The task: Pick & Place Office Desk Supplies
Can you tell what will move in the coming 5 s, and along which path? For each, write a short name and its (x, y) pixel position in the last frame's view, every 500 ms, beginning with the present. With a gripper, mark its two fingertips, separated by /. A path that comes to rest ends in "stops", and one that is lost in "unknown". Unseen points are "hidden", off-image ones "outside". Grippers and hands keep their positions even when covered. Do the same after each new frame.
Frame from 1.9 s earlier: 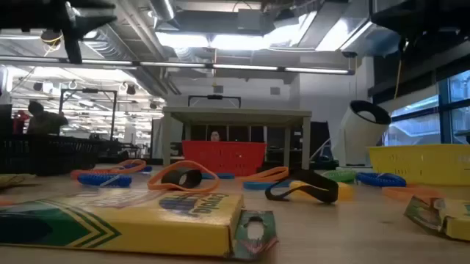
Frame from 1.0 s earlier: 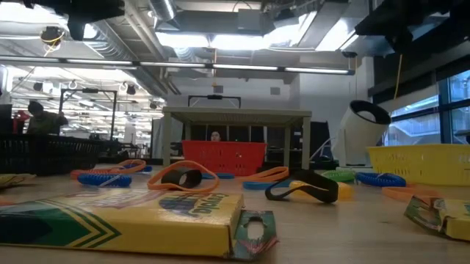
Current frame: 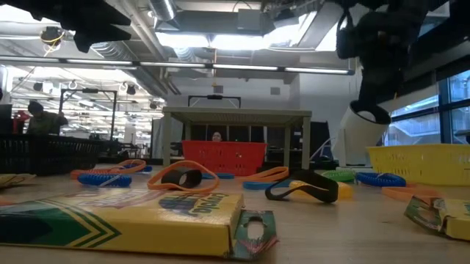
blue spiral wrist coil: (380, 180) (380, 180) (380, 180) (386, 181) (394, 182) (398, 183) (398, 183) (399, 183) (396, 175) (388, 158) (400, 147)
robot's left gripper: (134, 40)/(134, 28) (135, 48)/(134, 35) (135, 55)/(133, 43) (135, 55)/(134, 43) (136, 55)/(133, 43) (136, 55)/(133, 43) (136, 55)/(133, 43) (136, 55)/(133, 43) (136, 55)/(133, 43) (136, 55)/(133, 43) (141, 44)/(138, 29)
robot's right gripper: (362, 107)/(363, 110) (381, 151)/(381, 153) (373, 168)/(375, 170) (376, 179)/(378, 179) (376, 174)/(376, 174) (389, 169)/(387, 171) (388, 170)/(372, 171) (389, 186)/(370, 183) (383, 196)/(379, 195) (377, 164)/(376, 164) (337, 94)/(337, 94)

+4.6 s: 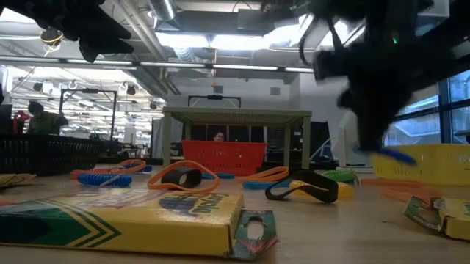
blue spiral wrist coil: (386, 155) (403, 146) (419, 136) hidden hidden hidden hidden hidden hidden hidden hidden
robot's left gripper: (136, 55)/(134, 43) (143, 45)/(140, 29) (145, 51)/(143, 35) stops
robot's right gripper: (363, 147)/(362, 147) (352, 99)/(352, 99) (405, 139)/(406, 139) (413, 151)/(416, 151) (411, 151)/(422, 153) (372, 101)/(377, 106) (373, 133)/(372, 135) (375, 171)/(373, 169) (382, 189)/(380, 186) (381, 189)/(381, 189) (383, 170)/(383, 170)

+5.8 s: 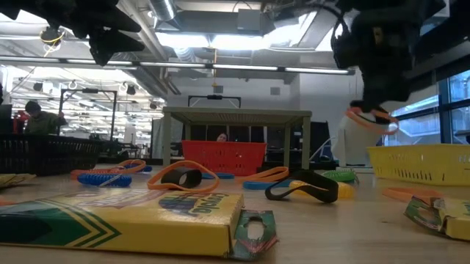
orange rubber band: (372, 121) (305, 85) (256, 81) (235, 113) (232, 127) (233, 130) hidden hidden hidden hidden hidden
robot's left gripper: (145, 49)/(142, 33) (153, 55)/(151, 39) (162, 48)/(161, 30) (165, 38)/(164, 20) stops
robot's right gripper: (363, 110)/(363, 111) (302, 80)/(302, 80) (256, 81)/(256, 81) (231, 107)/(231, 107) (232, 121)/(232, 121) (231, 121)/(232, 122) (229, 121)/(237, 125) (228, 123)/(234, 126) (244, 97)/(247, 102) (277, 126)/(279, 128) (272, 156)/(276, 157)

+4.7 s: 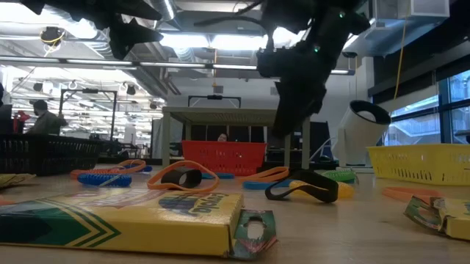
wide black band: (271, 169) (271, 169) (271, 169) (275, 164) (271, 124) (248, 86) (228, 112) (232, 126) hidden hidden hidden
robot's right gripper: (274, 137)/(277, 139) (270, 165)/(275, 164) (267, 182)/(269, 181) (270, 180)/(270, 180) (266, 123)/(266, 123) (242, 87)/(242, 87) (225, 113)/(225, 113) (229, 128)/(229, 128) (227, 128)/(230, 128) (228, 129)/(237, 129) (275, 91)/(278, 94)

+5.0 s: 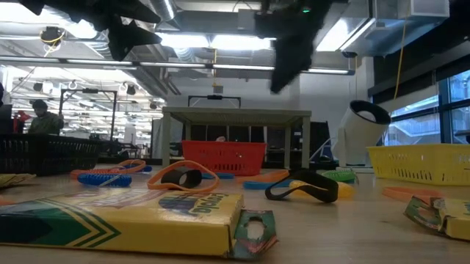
green spiral wrist coil: (338, 176) (338, 176) (339, 176) (342, 176) (345, 177) (342, 165) (342, 118) (402, 128) hidden hidden hidden
robot's right gripper: (275, 91)/(278, 94) (343, 127)/(336, 129) (342, 157)/(333, 156) (344, 185)/(334, 181) (341, 187)/(340, 187) (333, 164)/(333, 164) (336, 116)/(336, 116) (398, 132)/(398, 132) (423, 141)/(423, 141) (415, 141)/(416, 141) (422, 149)/(430, 153)

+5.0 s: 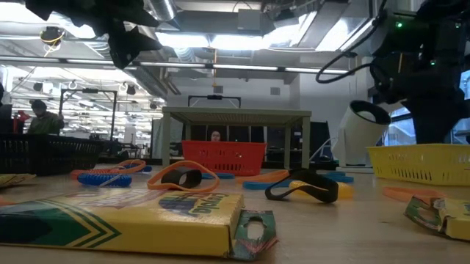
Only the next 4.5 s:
robot's left gripper: (162, 46)/(158, 26) (118, 56)/(99, 33) (89, 109)/(55, 95) (68, 141)/(22, 129) (61, 166)/(12, 157) (47, 178)/outside (45, 178)/(4, 171) (26, 182)/outside (6, 205)/outside outside
robot's right gripper: (422, 149)/(430, 153) (398, 137)/(410, 140) (383, 122)/(392, 126) (383, 122)/(391, 125) (383, 121)/(391, 125) stops

